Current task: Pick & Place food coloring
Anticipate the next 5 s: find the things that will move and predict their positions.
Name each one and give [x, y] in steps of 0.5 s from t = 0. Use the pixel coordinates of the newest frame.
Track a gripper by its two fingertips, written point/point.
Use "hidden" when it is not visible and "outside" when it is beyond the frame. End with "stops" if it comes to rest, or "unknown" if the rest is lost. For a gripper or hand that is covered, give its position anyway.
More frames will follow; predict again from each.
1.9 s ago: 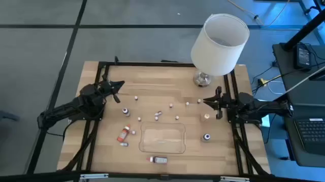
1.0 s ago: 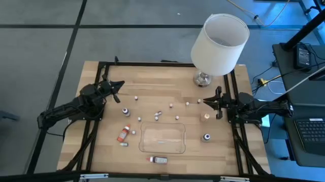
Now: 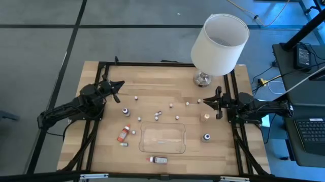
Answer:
robot's left gripper: [125, 82]/[125, 82] [125, 82]/[125, 82] [125, 82]/[125, 82] [125, 82]/[125, 82] [125, 82]/[125, 82] [125, 82]/[125, 82] [125, 82]/[125, 82] [125, 82]/[125, 82] [126, 85]/[126, 85] [126, 84]/[128, 88] [126, 84]/[128, 89]

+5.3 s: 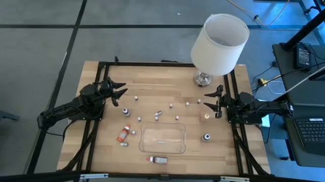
robot's left gripper: [126, 84]/[128, 89] [126, 85]/[128, 89] [130, 87]/[130, 92] [136, 95]/[137, 100] [132, 103]/[133, 108] [135, 104]/[135, 109] [135, 104]/[135, 110] [135, 102]/[136, 110] [128, 106]/[130, 113] [124, 106]/[127, 113] [124, 108]/[127, 115]

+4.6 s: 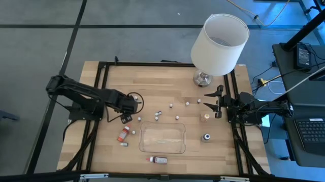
purple food coloring bottle: hidden hidden hidden hidden hidden [140, 111] [146, 113] [153, 116] [156, 119] [160, 126] [161, 135]
robot's left gripper: [124, 106]/[127, 113] [124, 108]/[127, 114] [124, 109]/[126, 113] [126, 109]/[127, 113] [126, 109]/[128, 112] [131, 109]/[132, 112] [147, 108]/[147, 111] [149, 112]/[149, 115] [152, 116]/[152, 119] [155, 121]/[154, 124] [158, 130]/[157, 134]

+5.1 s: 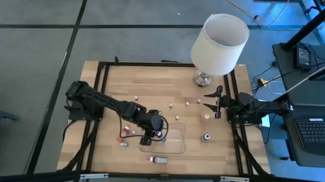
purple food coloring bottle: [161, 136] [157, 136] hidden hidden hidden hidden [150, 131] stops
robot's left gripper: [158, 131]/[157, 135] [156, 131]/[155, 135] [149, 127]/[149, 130] [149, 126]/[149, 130] [149, 126]/[149, 131] [149, 126]/[149, 133] [136, 109]/[140, 116] [131, 105]/[135, 111] [136, 104]/[138, 110] [138, 107]/[139, 113] [138, 107]/[138, 113]

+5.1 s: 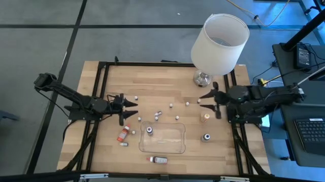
orange food coloring bottle: [205, 118] [205, 118] hidden hidden hidden hidden hidden hidden hidden [178, 116] hidden
robot's right gripper: [199, 105]/[199, 98] [200, 113]/[201, 108] [208, 118]/[212, 113] [205, 117]/[210, 111] [203, 119]/[209, 112] [204, 119]/[208, 114] [205, 119]/[209, 114] [205, 119]/[207, 116] [198, 113]/[200, 110] [182, 112]/[183, 108] [179, 130]/[179, 125]

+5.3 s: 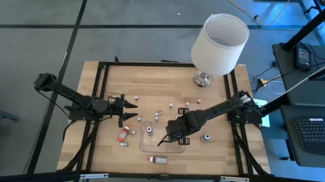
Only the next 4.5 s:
robot's right gripper: [180, 129]/[180, 125] [178, 130]/[178, 126] [179, 131]/[179, 126] [179, 131]/[179, 126] [179, 129]/[179, 123] [181, 129]/[181, 123] [191, 141]/[190, 135] [198, 147]/[197, 140] [207, 144]/[206, 137] [207, 141]/[207, 133]

